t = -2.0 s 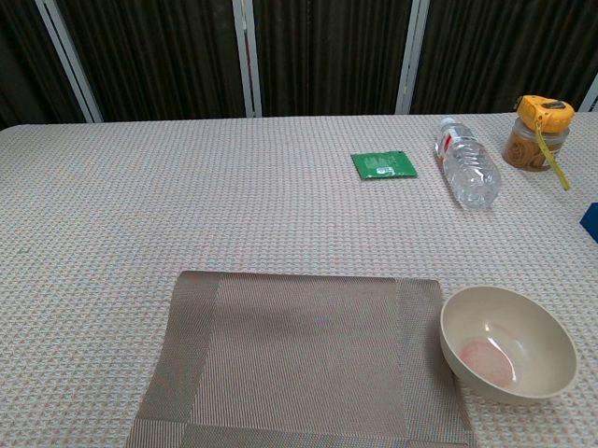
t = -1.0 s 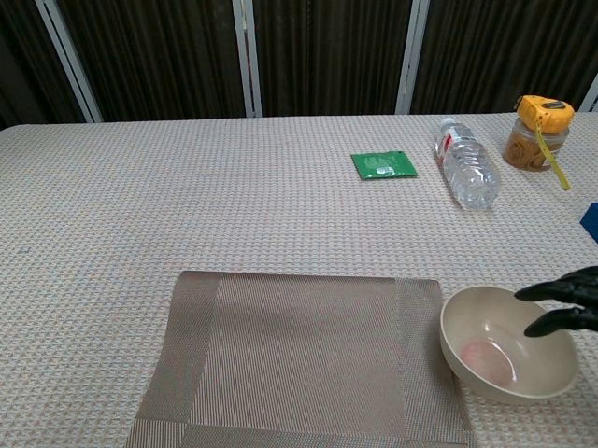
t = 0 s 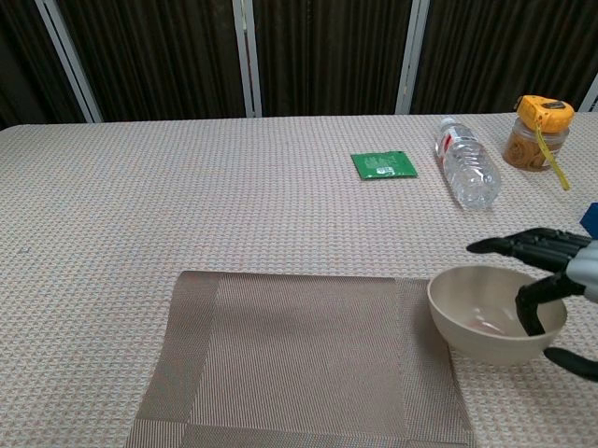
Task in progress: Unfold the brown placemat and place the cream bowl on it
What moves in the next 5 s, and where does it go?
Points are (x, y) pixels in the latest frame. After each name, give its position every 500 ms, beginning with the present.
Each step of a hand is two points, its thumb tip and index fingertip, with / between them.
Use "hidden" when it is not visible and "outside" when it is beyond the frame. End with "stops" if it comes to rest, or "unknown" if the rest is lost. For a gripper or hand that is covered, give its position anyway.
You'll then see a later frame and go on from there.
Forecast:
cream bowl: (496, 314) (511, 182) (533, 178) (531, 217) stops
left robot hand: outside outside outside outside outside (26, 434)/(74, 392) (61, 445)/(105, 434) (96, 446)/(132, 446) (126, 446)/(151, 446) (131, 446)/(154, 446) (136, 446)/(148, 446)
right robot hand: (547, 352)/(537, 334) (538, 211)/(534, 189) (549, 207)/(547, 189) (587, 248)/(562, 144) outside outside outside outside outside outside outside

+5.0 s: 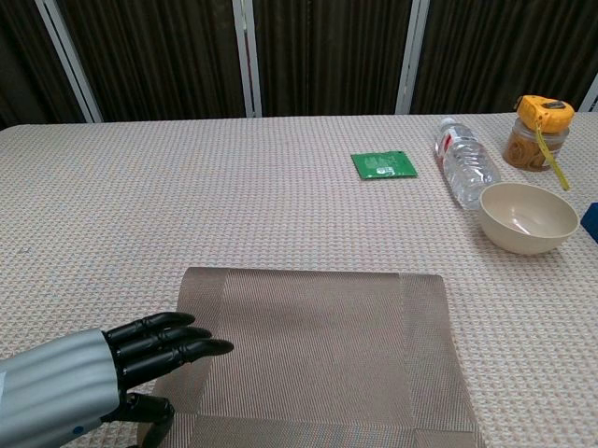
brown placemat: (314, 358) (320, 357) (316, 357) (309, 334) (300, 281) (228, 278) (248, 301) stops
left robot hand: (136, 446)/(148, 446) (168, 390)/(176, 386) (199, 280)/(204, 275) (195, 185)/(199, 180) (157, 121)/(160, 114) (67, 150)/(76, 135) outside outside outside outside outside
right robot hand: outside outside outside outside outside outside outside (596, 294)/(491, 214) (494, 364)/(405, 294) (448, 368)/(379, 315) (427, 367)/(362, 317)

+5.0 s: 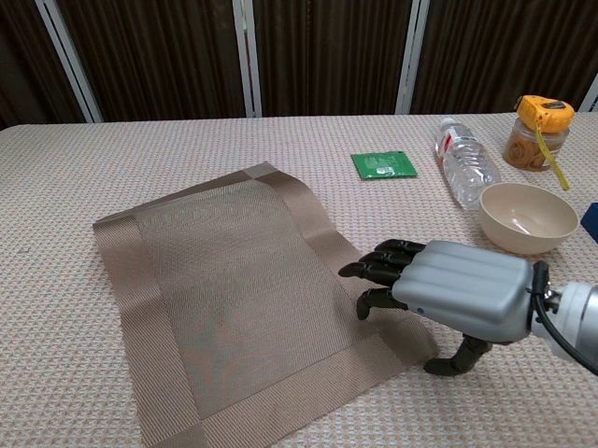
brown placemat: (248, 301) (240, 295) (239, 294) (240, 294) (246, 299) (315, 312) (392, 293) (401, 273) stops
left robot hand: outside outside outside outside outside outside outside outside outside (38, 290)/(93, 224) (109, 282)/(150, 231)
right robot hand: (427, 367)/(362, 317) (407, 346)/(351, 303) (406, 336)/(368, 311) (402, 329)/(393, 325) (403, 332)/(398, 329) (499, 298)/(492, 294) (522, 185)/(513, 182) (536, 117)/(469, 88) (559, 89)/(486, 9) outside outside

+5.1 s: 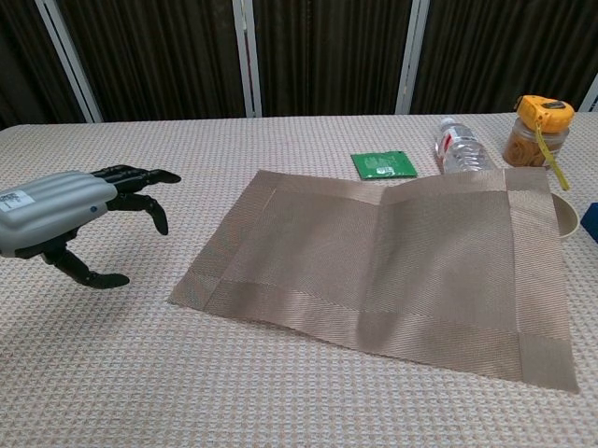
brown placemat: (397, 272) (397, 272) (397, 272) (396, 273) (390, 278) (368, 292) (322, 318) (299, 329) (286, 334) (276, 337) (276, 337)
left robot hand: (126, 280)/(164, 232) (155, 306)/(192, 262) (172, 302)/(201, 271) (183, 293)/(200, 283) (186, 301)/(194, 304) (162, 339)/(172, 344) (108, 376)/(117, 382) (79, 384)/(87, 392) (54, 401)/(83, 381) (13, 443)/(128, 313) outside

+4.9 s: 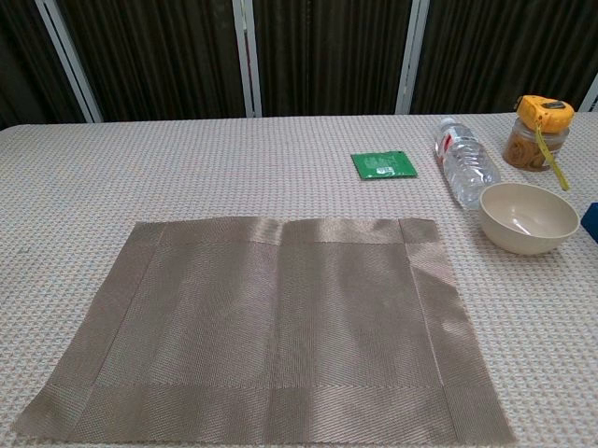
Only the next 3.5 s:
cream bowl: (528, 217) (528, 217) (528, 217) (532, 215) (460, 189) (314, 238) (255, 276) (268, 273)
right robot hand: outside (596, 238)/(577, 171) (587, 267)/(548, 216) (548, 250)/(550, 236) (482, 230)/(485, 213) (350, 278)/(349, 262) (300, 308)/(288, 285) (342, 301)/(282, 227)

